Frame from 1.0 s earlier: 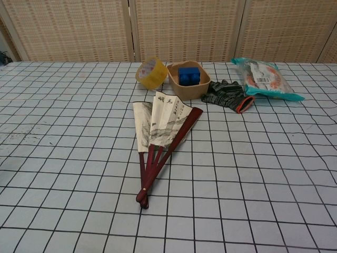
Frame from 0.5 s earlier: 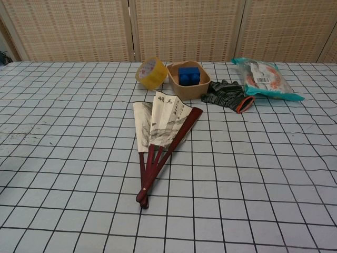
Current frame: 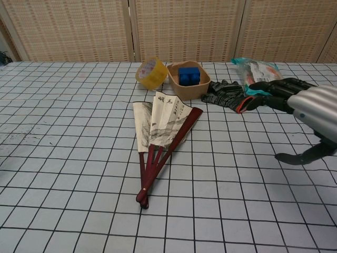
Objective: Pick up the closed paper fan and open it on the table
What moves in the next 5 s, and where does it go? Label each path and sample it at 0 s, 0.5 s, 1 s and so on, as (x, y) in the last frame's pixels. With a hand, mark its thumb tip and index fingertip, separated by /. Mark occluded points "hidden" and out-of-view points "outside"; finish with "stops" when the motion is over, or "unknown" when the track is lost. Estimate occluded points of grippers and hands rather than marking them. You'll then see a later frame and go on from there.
paper folding fan with dark red ribs: (163, 138) (163, 138) (161, 139) (159, 138) (146, 113) (117, 86) (97, 75) (89, 72) (102, 56) (137, 52) (158, 71)
left robot hand: outside outside outside outside outside (50, 139)/(68, 99) (83, 121)/(86, 86) (82, 101)/(79, 69) (70, 98)/(72, 79) (62, 95)/(71, 81) (58, 101)/(68, 84)
right robot hand: (275, 156)/(246, 109) (200, 148)/(182, 122) (173, 152)/(163, 136) (167, 141)/(162, 137) (149, 108)/(147, 105) (132, 67)/(132, 62) (117, 50)/(118, 41) (113, 41)/(114, 32) (141, 22)/(142, 13) (179, 15)/(177, 6) (188, 15)/(188, 3)

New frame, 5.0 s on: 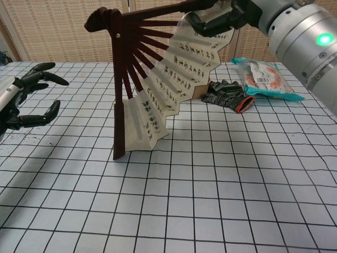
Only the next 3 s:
paper folding fan with dark red ribs: (158, 71) (126, 57) (91, 67) (141, 102) (177, 133) (209, 160) (216, 167)
left robot hand: (58, 101)/(68, 84) (36, 90)/(43, 64) (20, 85)/(26, 58) (14, 90)/(20, 65) (12, 96)/(19, 71) (12, 98)/(19, 73) outside
right robot hand: (188, 15)/(188, 3) (154, 0)/(156, 0) (127, 10)/(126, 1) (180, 72)/(165, 46) (228, 126)/(205, 79) (279, 162)/(245, 112) (310, 173)/(272, 114)

